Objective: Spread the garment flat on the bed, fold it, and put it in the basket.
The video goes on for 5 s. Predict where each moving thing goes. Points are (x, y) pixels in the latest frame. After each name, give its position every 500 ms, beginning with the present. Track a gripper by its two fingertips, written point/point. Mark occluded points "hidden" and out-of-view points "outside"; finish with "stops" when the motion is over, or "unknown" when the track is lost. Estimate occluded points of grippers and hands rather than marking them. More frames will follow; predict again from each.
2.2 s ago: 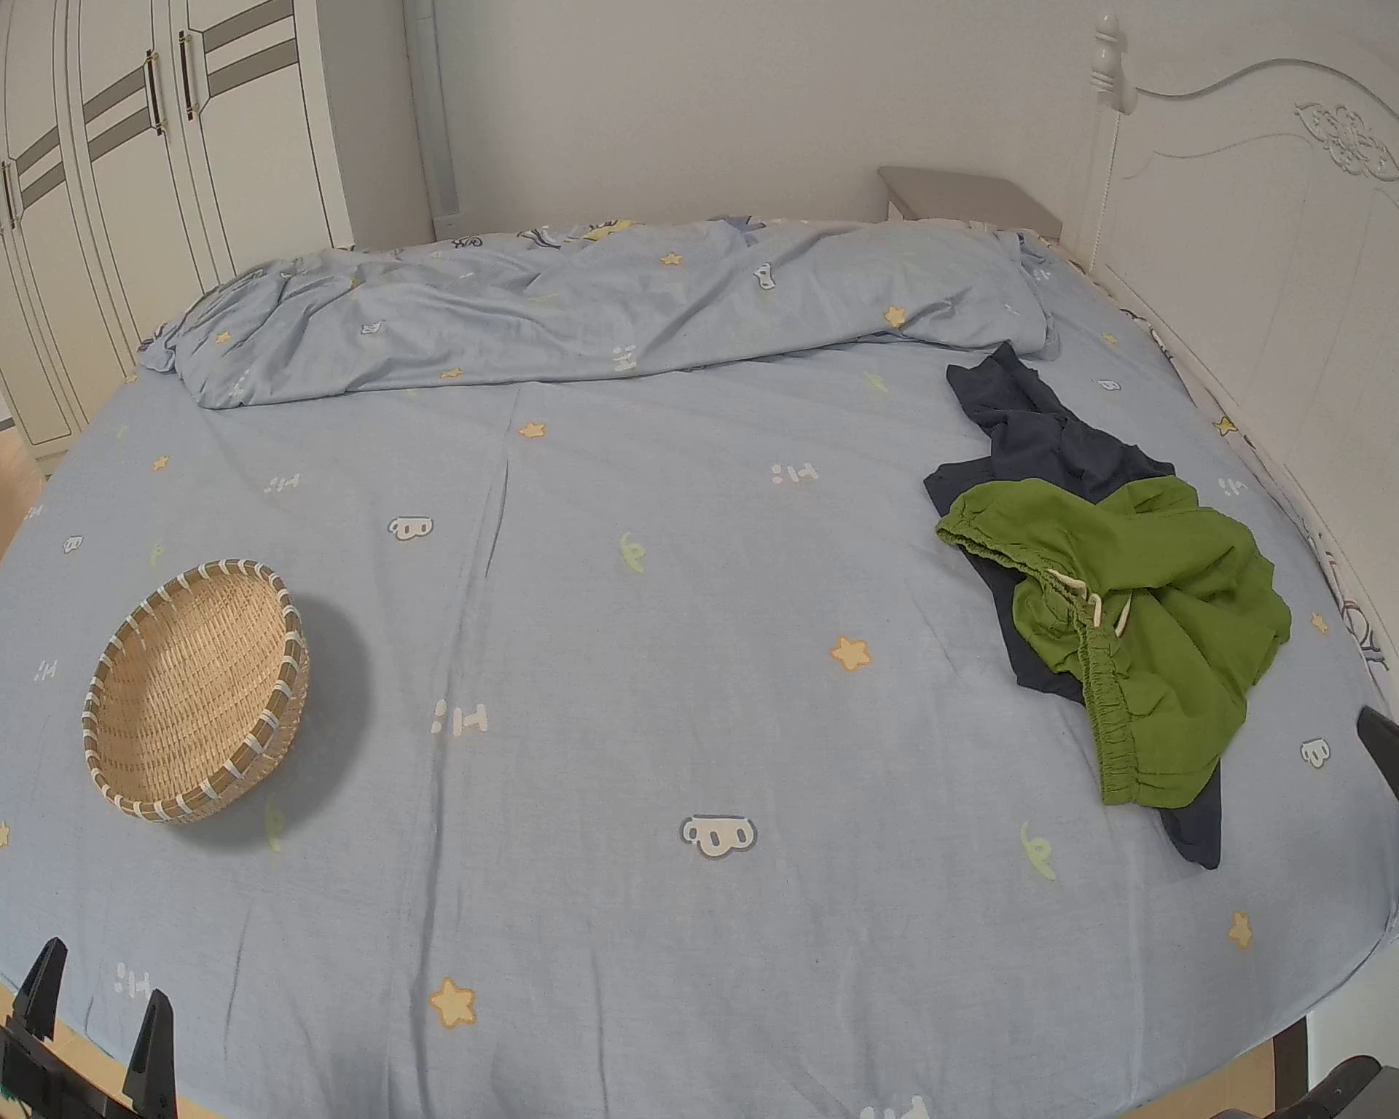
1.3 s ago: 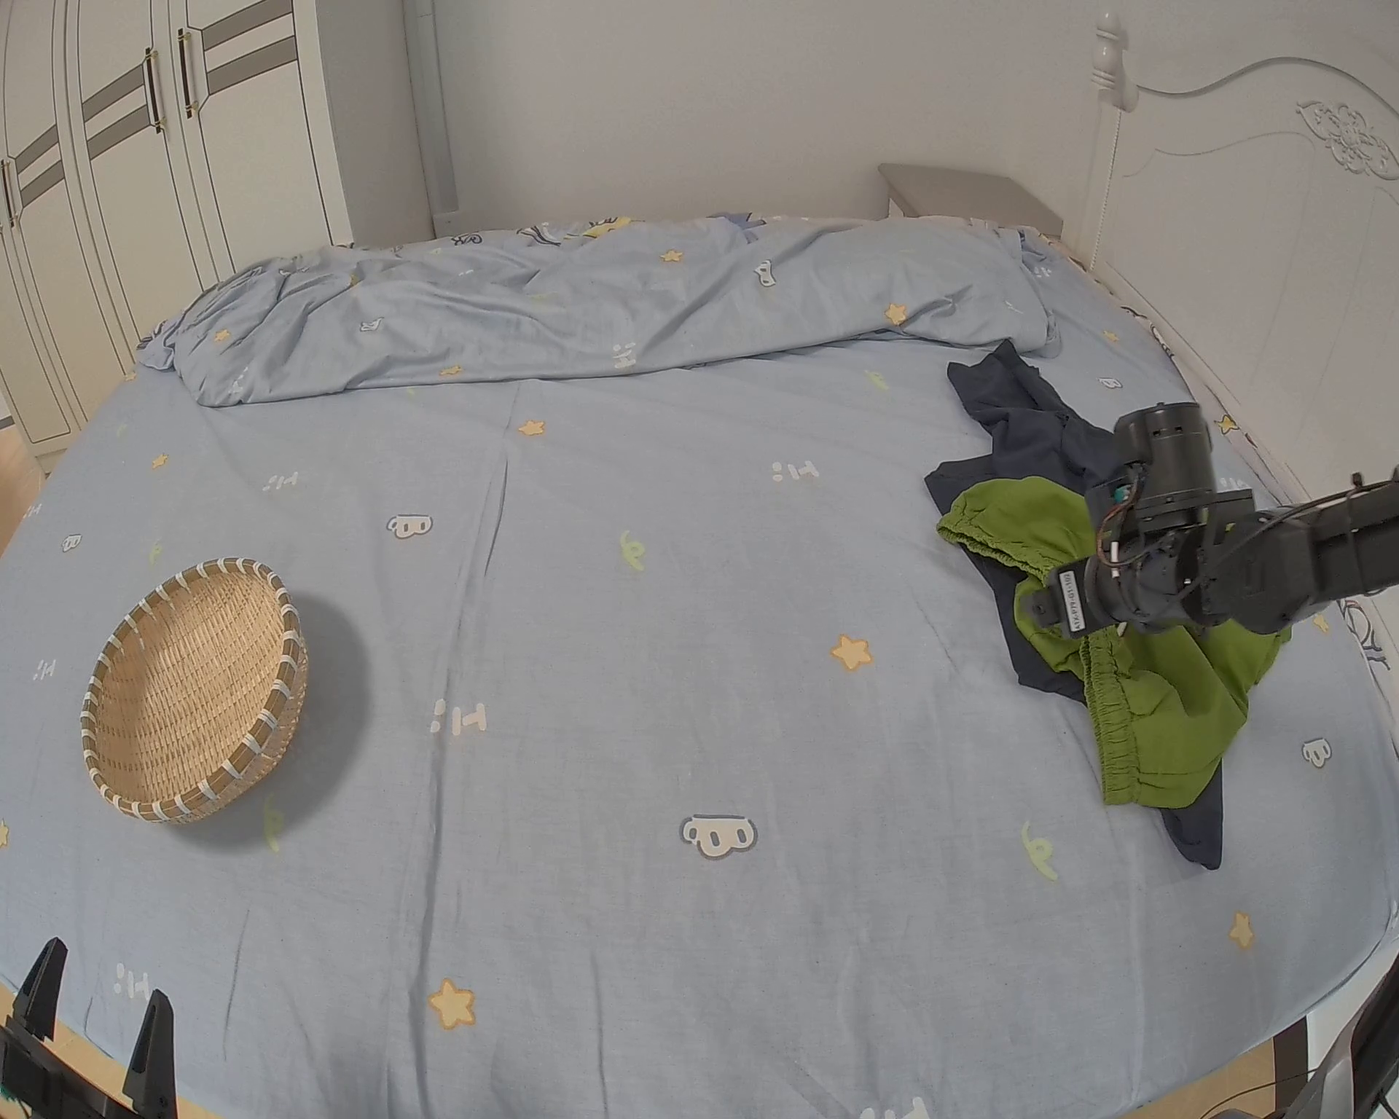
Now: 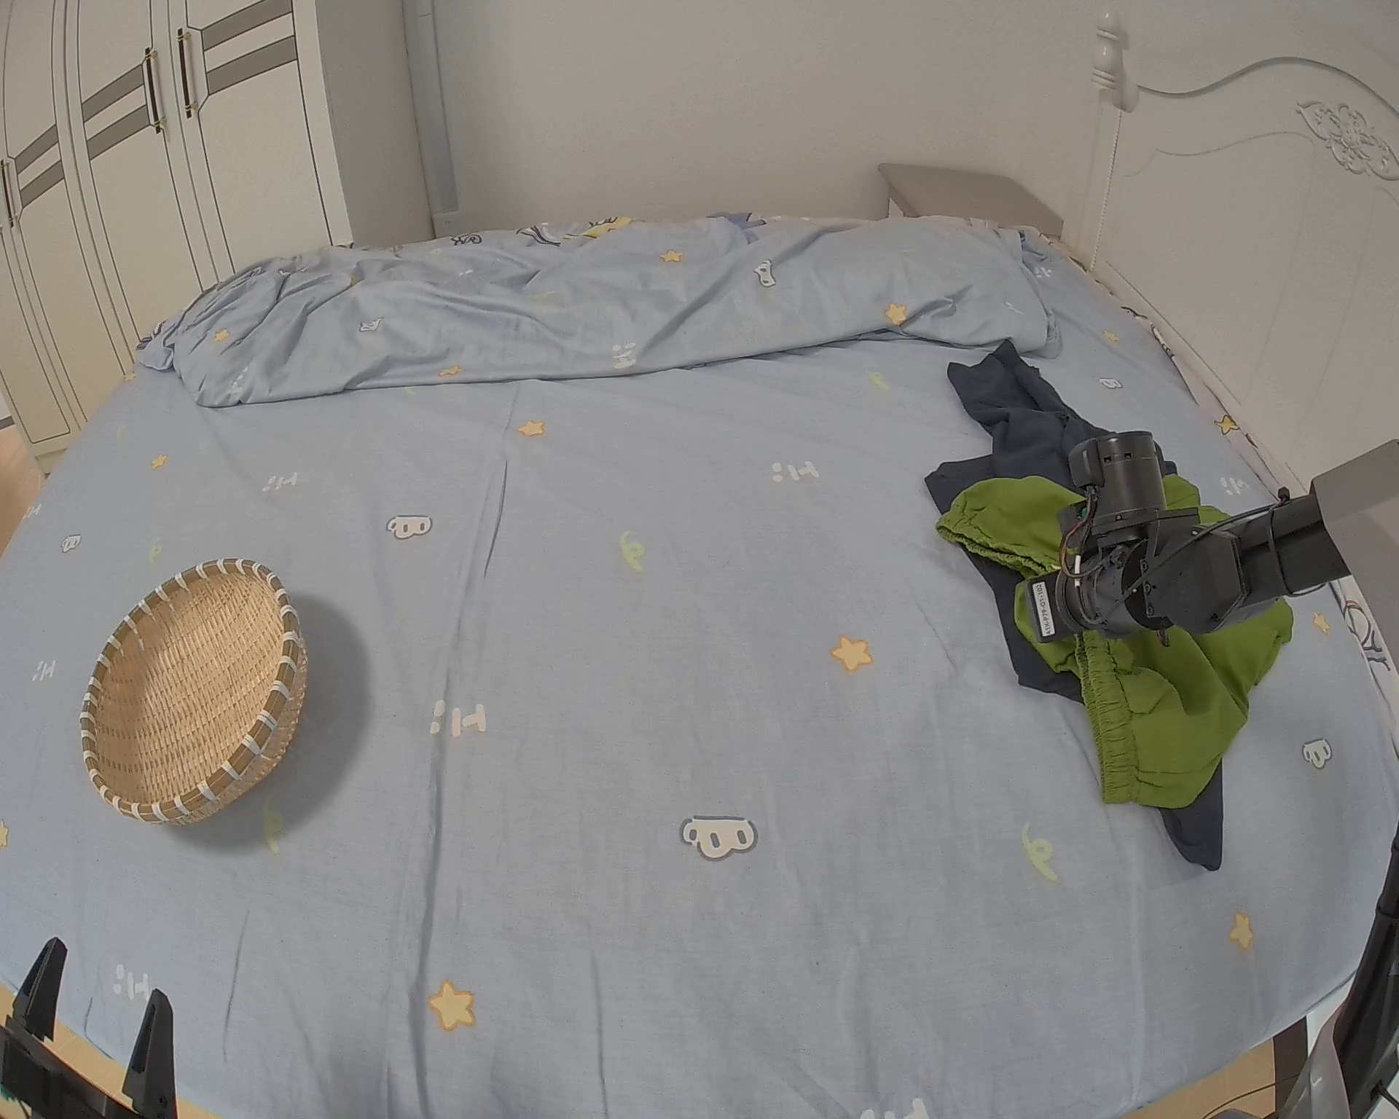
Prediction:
green drawstring shorts: (1139, 614) (1051, 643) (970, 679) (917, 725) (900, 749) stops
robot's left gripper: (63, 938)/(163, 992) (63, 938)/(163, 992) (63, 938)/(163, 992) (63, 938)/(163, 992) (63, 938)/(163, 992) (62, 936)/(166, 994) (8, 885)/(88, 941) (119, 782)/(169, 837) (450, 861)/(534, 927) (636, 940)/(719, 1031) (686, 917)/(769, 1007)
robot's right gripper: (1055, 596)/(1062, 594) (942, 582)/(952, 580) (717, 573)/(731, 573) (688, 619)/(701, 619) (600, 691)/(738, 678) (668, 613)/(809, 615) (750, 608)/(889, 613) (794, 633)/(932, 636) (869, 653)/(997, 660) (965, 647)/(1072, 665) (983, 639)/(1088, 661)

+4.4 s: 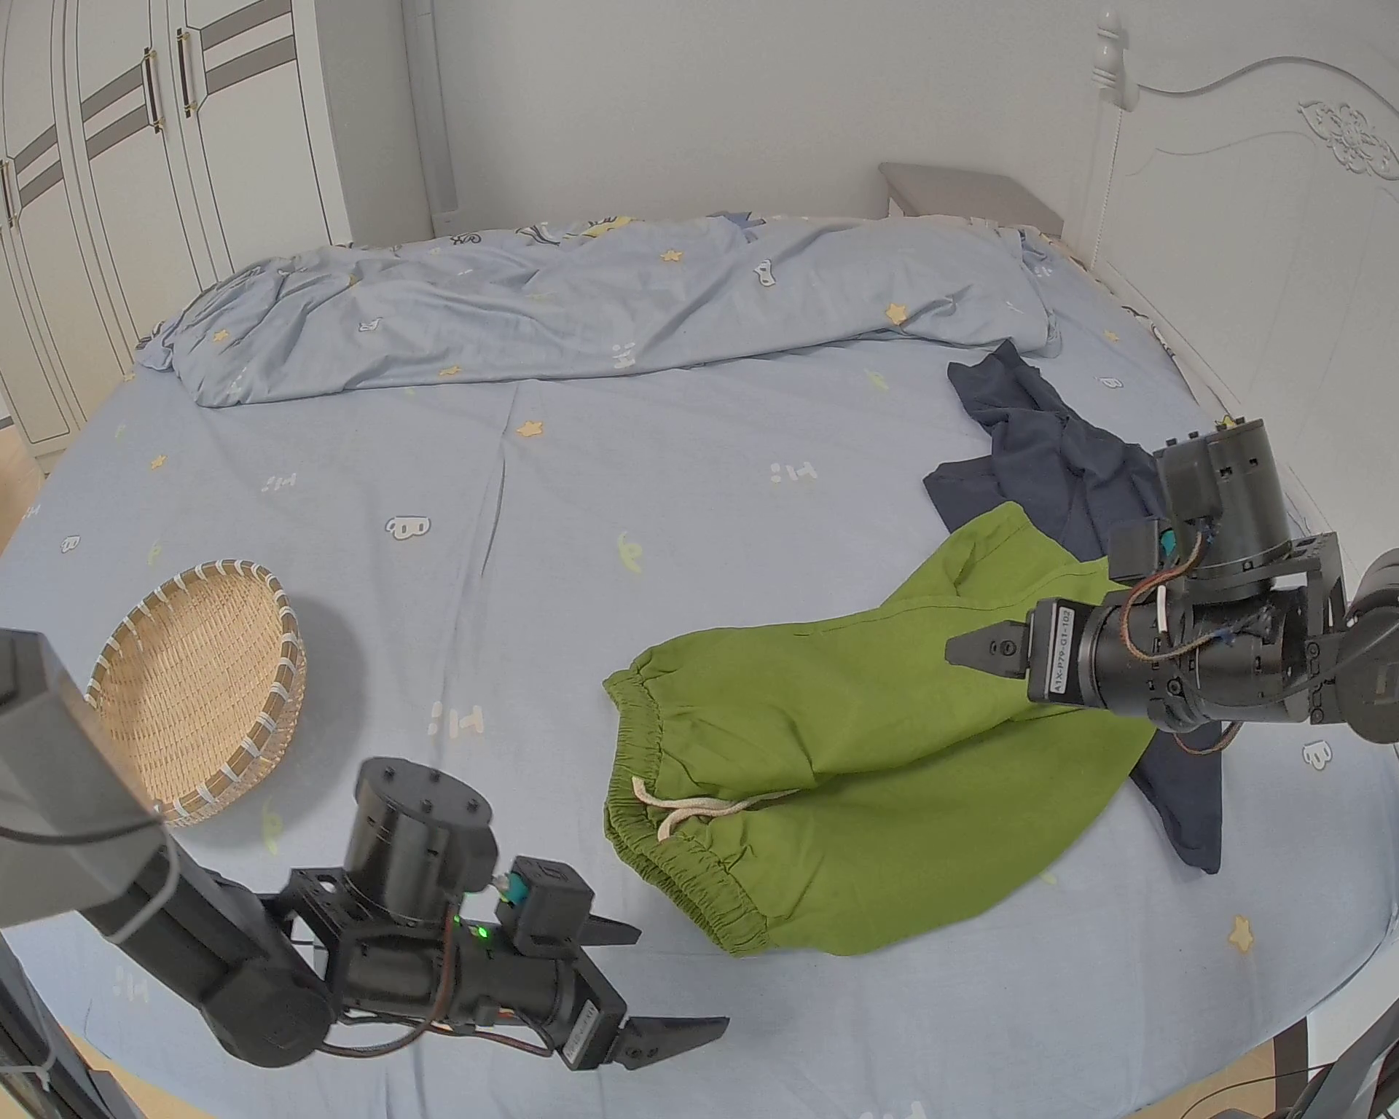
green drawstring shorts: (896, 747) (896, 747) (896, 747) (895, 747) (894, 747) (832, 759) (736, 796) (706, 797) stops
robot's left gripper: (635, 926)/(718, 1015) (677, 926)/(760, 1016) (705, 887)/(792, 974) (736, 887)/(808, 961) (753, 932)/(763, 942) (591, 913)/(601, 917) (405, 902)/(413, 904) (377, 868)/(385, 869) stops
robot's right gripper: (951, 651)/(1062, 667) (983, 639)/(1088, 661) (986, 648)/(1091, 669) (990, 648)/(1094, 669) (990, 648)/(1094, 669) (982, 665)/(1085, 684) (1023, 703)/(1114, 725) (1069, 843)/(1130, 826) (1019, 906)/(1068, 881) (1004, 917)/(1054, 891) (1037, 891)/(1040, 890)

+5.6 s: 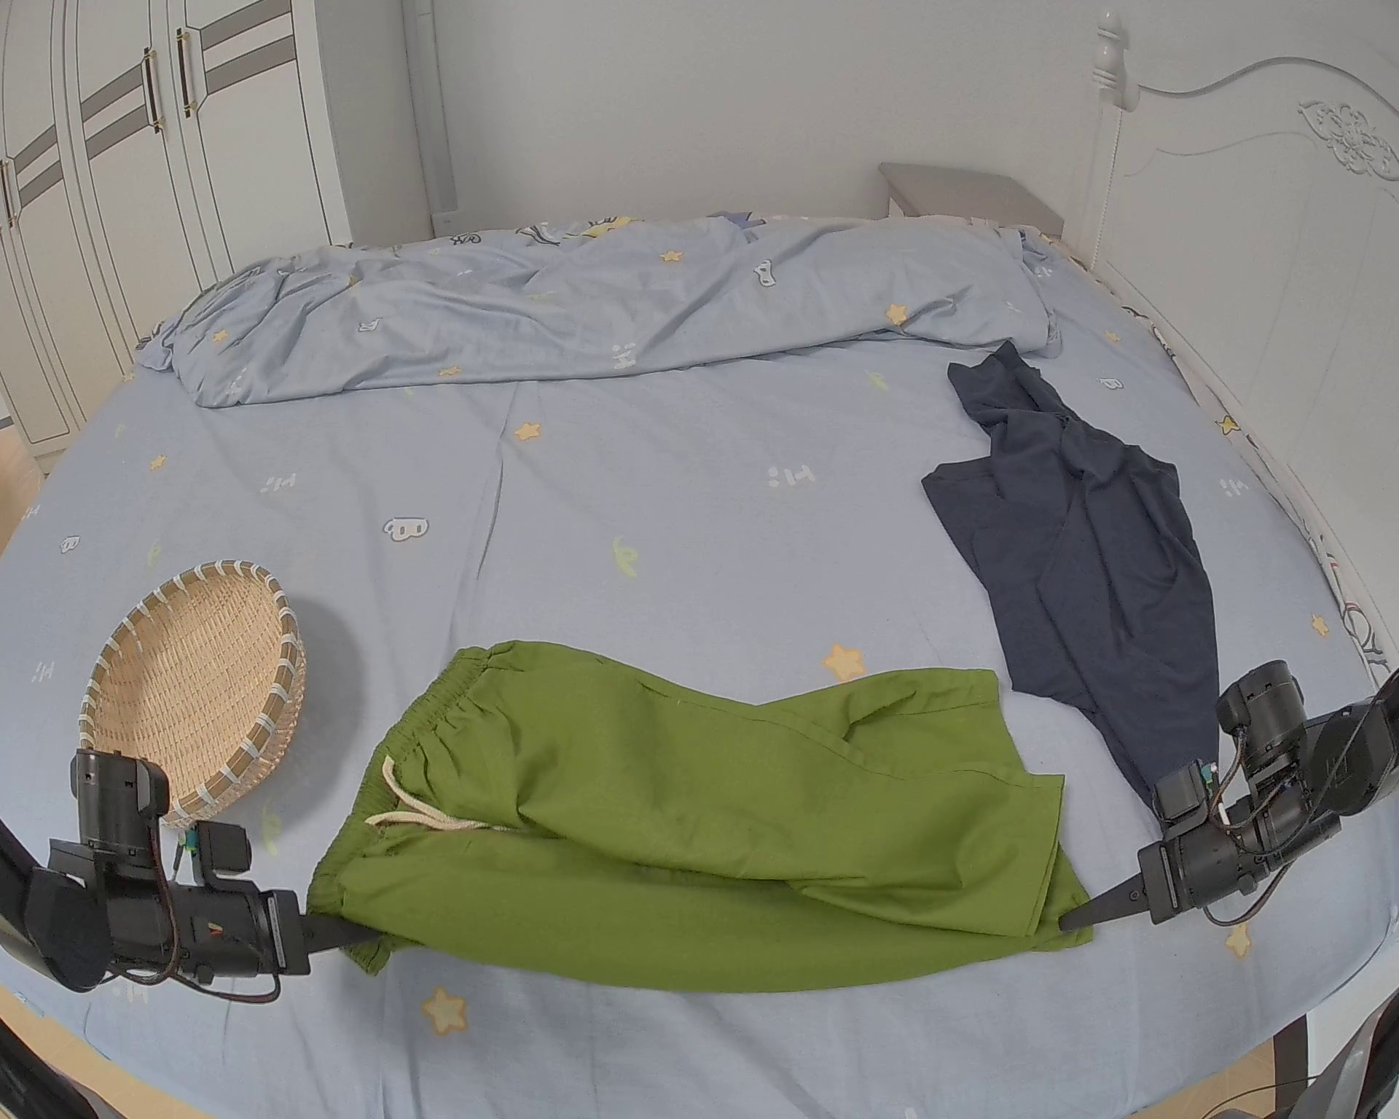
green drawstring shorts: (704, 826) (702, 902) (702, 925) (702, 929) (702, 929) (702, 929) (702, 929) (702, 929) (702, 929) (691, 918) (682, 909)
robot's left gripper: (366, 923)/(373, 923) (341, 1009)/(349, 1011) (357, 1040)/(365, 1042) (335, 1032)/(402, 1049) (291, 968)/(347, 963) (244, 746)/(299, 696) (390, 674)/(476, 636) (442, 731)/(527, 701) (487, 736)/(493, 734) (437, 681)/(443, 678) (432, 674)/(438, 671)
robot's right gripper: (1065, 923)/(1069, 922) (1091, 1003)/(1096, 1001) (1078, 1041)/(1083, 1038) (1045, 1070)/(1099, 1032) (1066, 1024)/(1120, 976) (1071, 883)/(1125, 851) (1064, 821)/(1120, 802) (1054, 832)/(1111, 813) (1054, 833)/(1111, 815) (1058, 850)/(1116, 842) (1030, 921)/(1091, 915)

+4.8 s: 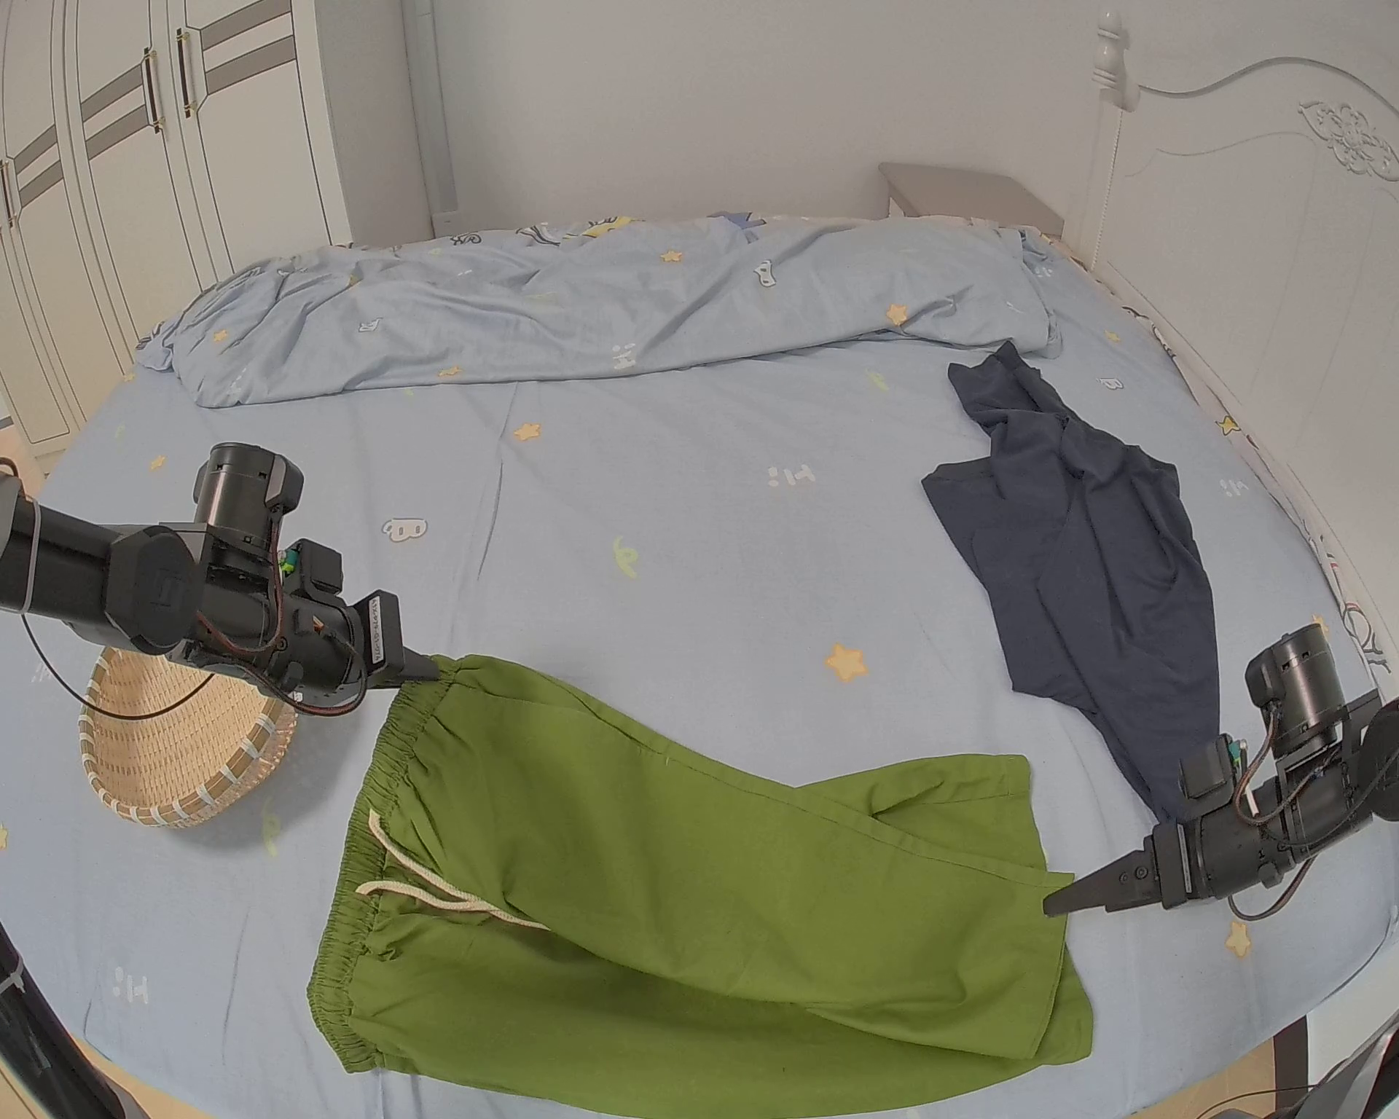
robot's right gripper: (1049, 906)/(1109, 903) (1015, 926)/(1077, 921) (1007, 905)/(1068, 903) (1002, 885)/(1051, 890) (1029, 897)/(1034, 897) (1049, 879)/(1054, 879) (1063, 855)/(1068, 855) (1044, 876)/(1072, 873) (1023, 891)/(1088, 884) (1019, 912)/(1066, 905) (1043, 908)/(1047, 908)

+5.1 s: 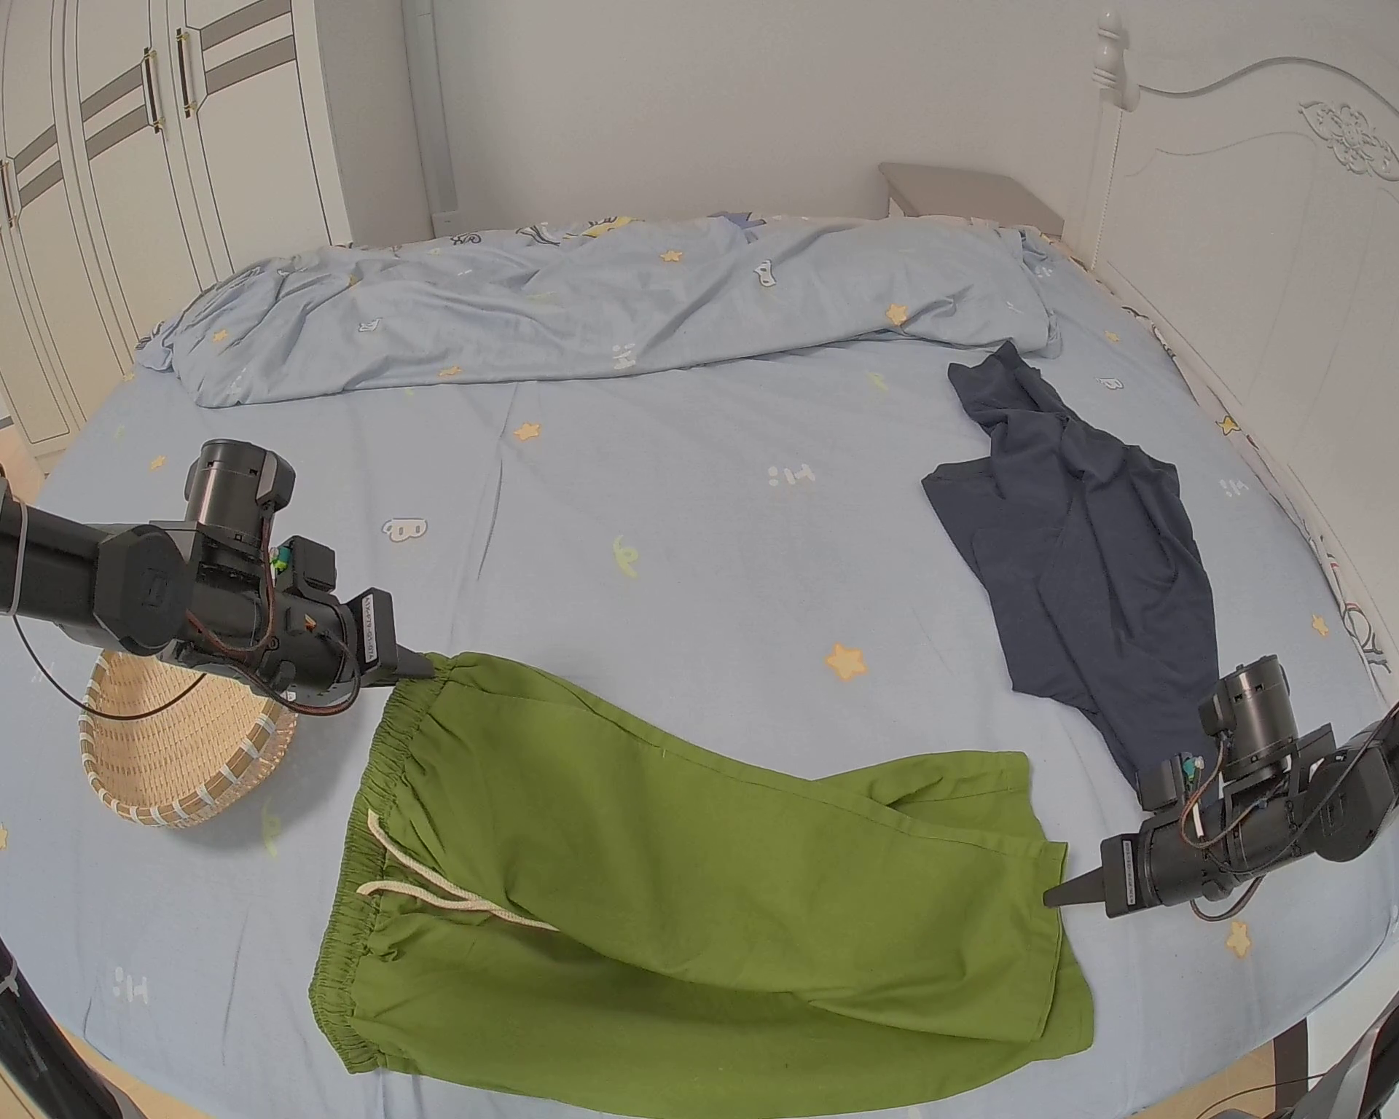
green drawstring shorts: (684, 905) (695, 874) (704, 820) (706, 795) (702, 778) (695, 785) (688, 793) (686, 805) stops
robot's left gripper: (424, 671)/(430, 668) (392, 637)/(398, 634) (357, 587)/(362, 584) (356, 580)/(361, 577) (353, 574)/(357, 571) (349, 578)/(354, 576) (351, 570)/(356, 568) (330, 579)/(399, 554) (325, 570)/(400, 539) (312, 707)/(384, 668) (318, 971)/(381, 939)
robot's right gripper: (1046, 900)/(1051, 899) (1042, 754)/(1047, 754) (1006, 573)/(1011, 573) (959, 496)/(964, 496) (938, 485)/(944, 485) (919, 496)/(925, 496) (917, 539)/(922, 538) (868, 557)/(952, 554) (902, 486)/(993, 499) (967, 612)/(1061, 630) (1033, 803)/(1123, 811)

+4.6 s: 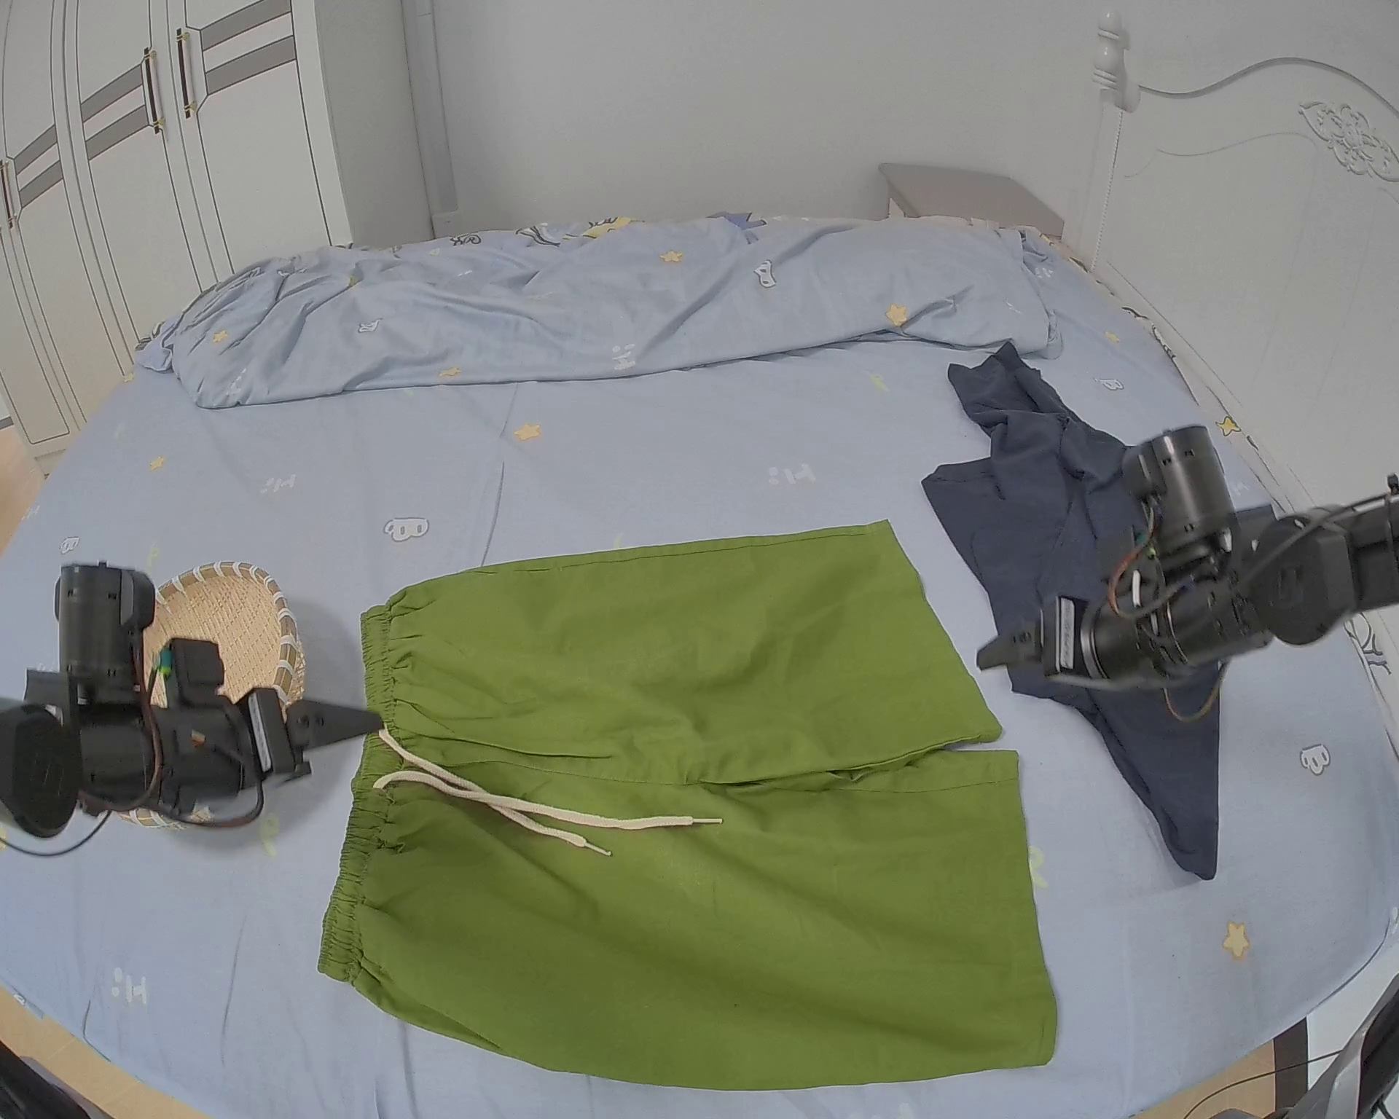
robot's left gripper: (308, 761)/(379, 722) (317, 983)/(382, 957) (329, 968)/(388, 942) (343, 962)/(393, 940) (343, 980)/(349, 978) (317, 989)/(324, 988) stops
robot's right gripper: (982, 662)/(1076, 678) (1037, 806)/(1126, 814) (1030, 816)/(1120, 821) (1027, 822)/(1117, 825) (1028, 836)/(1119, 836) (1014, 982)/(1095, 965) (983, 1063)/(1050, 1038) (956, 1074)/(1019, 1048) (951, 1091)/(1008, 1066) (1000, 1100)/(1005, 1097) (1025, 1095)/(1028, 1093)

